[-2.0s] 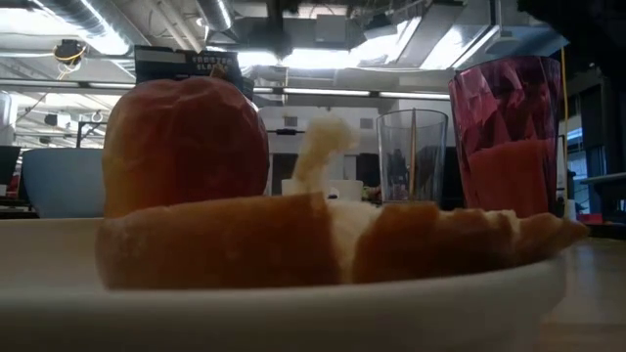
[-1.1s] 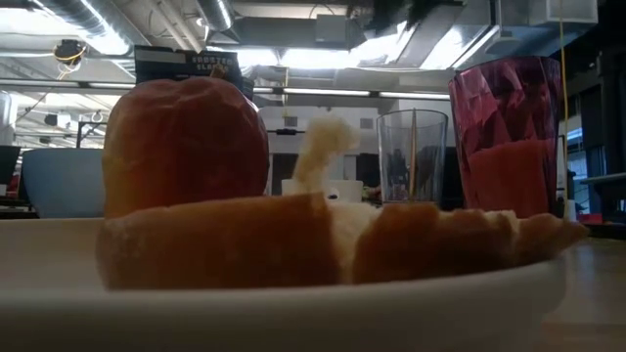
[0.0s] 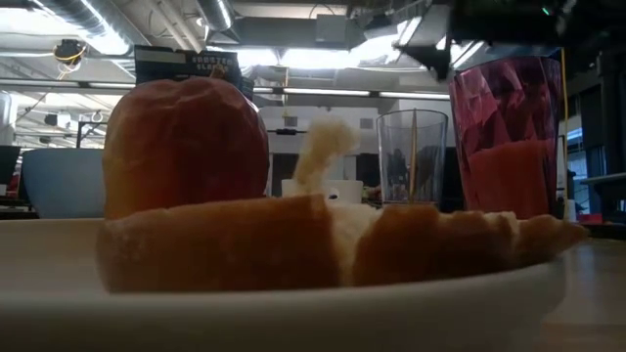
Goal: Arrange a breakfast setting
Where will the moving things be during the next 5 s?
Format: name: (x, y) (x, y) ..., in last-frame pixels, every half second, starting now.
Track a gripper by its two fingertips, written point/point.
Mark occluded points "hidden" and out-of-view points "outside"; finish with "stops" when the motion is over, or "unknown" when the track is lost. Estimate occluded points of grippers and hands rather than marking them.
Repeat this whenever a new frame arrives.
wooden spoon: (412, 168) (412, 168) (412, 168) (412, 168) (412, 168) (408, 163) (403, 157) (401, 135) (392, 66) (379, 41) (346, 48)
robot's left gripper: outside outside outside outside outside outside (198, 28)/outside (200, 43)/(173, 8) (191, 50)/(158, 16) (188, 49)/(152, 12) (186, 42)/(148, 0)
robot's right gripper: outside/(390, 44) (406, 45)/(408, 87) (400, 86)/(400, 127) (400, 106)/(399, 126) (400, 115)/(400, 120) (400, 118)/(400, 121) (394, 102)/(394, 103) (386, 75)/(386, 76) (383, 5)/(383, 6) outside outside

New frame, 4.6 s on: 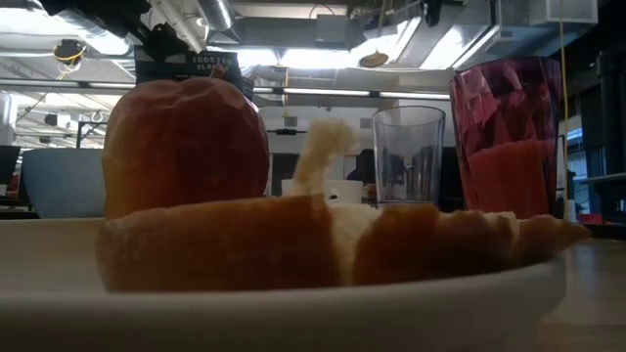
wooden spoon: (377, 39) (338, 50) (320, 59) (314, 72) (314, 83) (306, 105) (290, 137) (274, 169) (268, 187) hidden hidden
clear plastic cup: (408, 164) (408, 164) (408, 164) (408, 164) (408, 164) (408, 164) (408, 164) (408, 164) (421, 163) (450, 177) (460, 199)
robot's left gripper: (187, 48)/(152, 9) (186, 42)/outside (181, 33)/outside (168, 37)/outside (161, 40)/outside (179, 39)/outside (217, 35)/outside (221, 41)/(181, 7) (226, 57)/(191, 32) (236, 68)/(202, 44) (238, 66)/(205, 43)
robot's right gripper: outside outside (315, 15)/(316, 16) (304, 30)/(304, 32) (298, 47)/(298, 49) (296, 57)/(296, 58) (270, 82)/(271, 84) (254, 121)/(255, 123) (268, 160)/(269, 161) (275, 174)/(276, 176) (277, 176)/(279, 177)

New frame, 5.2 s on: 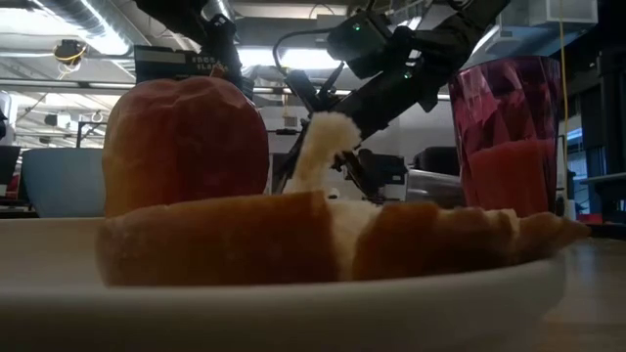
robot's left gripper: (238, 67)/(205, 43) (238, 67)/(206, 44) (237, 67)/(206, 43) (225, 81)/(193, 54) (213, 88)/(181, 58) (214, 88)/(181, 58) (215, 86)/(181, 57) (216, 87)/(182, 58) (215, 87)/(183, 58) (231, 75)/(211, 29) (250, 61)/(235, 13)
robot's right gripper: (278, 176)/(279, 178) (273, 172)/(279, 179) (252, 140)/(256, 147) (276, 152)/(276, 153) (304, 221)/(304, 221) (302, 239)/(302, 239) (288, 229)/(288, 229) (283, 225)/(283, 225) (292, 113)/(292, 113) (369, 77)/(364, 80) (403, 99)/(395, 103)

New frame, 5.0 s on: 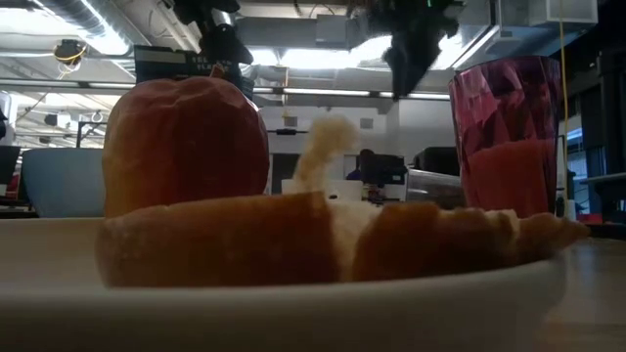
clear plastic cup: (456, 200) (456, 200) (456, 200) (456, 200) (457, 200) (459, 200) (451, 200) (441, 200) (429, 200) (411, 200) (406, 200)
pink faceted tumbler with juice: (508, 151) (508, 151) (508, 151) (509, 151) (519, 149) (541, 143) stops
robot's left gripper: (250, 61)/(235, 13) (250, 62)/(235, 13) (250, 62)/(235, 14) (261, 107)/(247, 56) (273, 105)/(258, 51) stops
robot's right gripper: (403, 99)/(395, 103) (466, 153)/(449, 165) (475, 152)/(455, 173) (434, 145)/(415, 166) (447, 164)/(429, 189) (444, 179)/(424, 195) (448, 205)/(425, 219) (434, 205)/(414, 218) (423, 225)/(404, 231) (399, 231)/(386, 235) (389, 227)/(379, 232)

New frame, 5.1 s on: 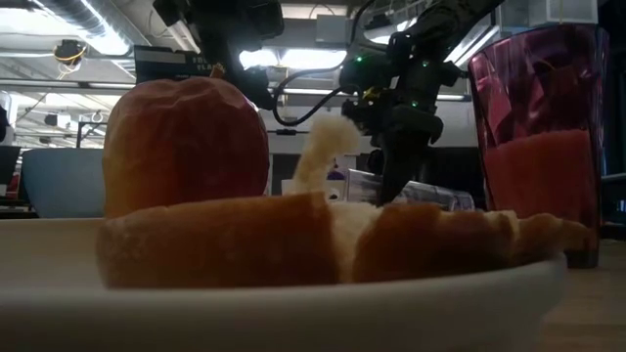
clear plastic cup: (406, 200) (394, 184) (382, 147) (374, 107) (377, 106) (378, 105) (378, 105) (378, 104) (378, 104) (386, 122) (394, 141)
robot's left gripper: (270, 105)/(256, 50) (266, 88)/(258, 41) (263, 85)/(258, 40) (295, 87)/(288, 49) (326, 82)/(313, 38) (337, 61)/(325, 3) (335, 63)/(324, 5) (323, 78)/(313, 21) (330, 76)/(328, 61) (355, 74)/(355, 73) (364, 72)/(364, 72)
robot's right gripper: (387, 223)/(378, 229) (372, 190)/(368, 199) (358, 131)/(358, 146) (354, 85)/(353, 106) (355, 87)/(357, 105) (355, 87)/(357, 105) (355, 88)/(357, 106) (355, 87)/(357, 106) (355, 85)/(356, 105) (348, 72)/(349, 97) (351, 88)/(348, 112)

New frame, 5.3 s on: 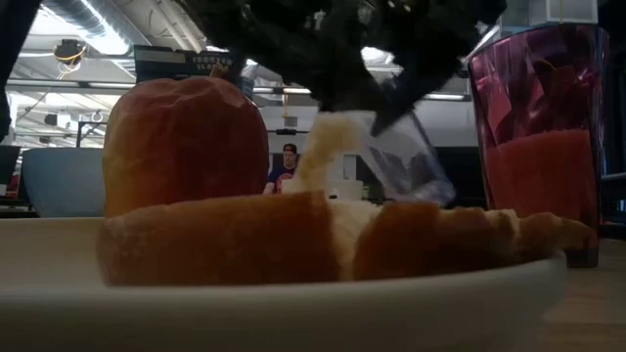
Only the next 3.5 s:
clear plastic cup: (399, 152) (412, 163) (412, 166) (423, 168) (404, 163) stops
robot's left gripper: (392, 100)/(392, 100) (415, 119)/(415, 119) (412, 120)/(412, 120) (413, 114)/(413, 114) (413, 112)/(413, 112) (413, 112)/(413, 112) (410, 117)/(410, 117) (408, 116)/(408, 116)
robot's right gripper: (388, 117)/(371, 138) (415, 143)/(386, 162) (421, 147)/(392, 166) (432, 156)/(400, 170) (416, 141)/(384, 160) (425, 150)/(392, 166) (439, 157)/(406, 172) (465, 152)/(430, 166)

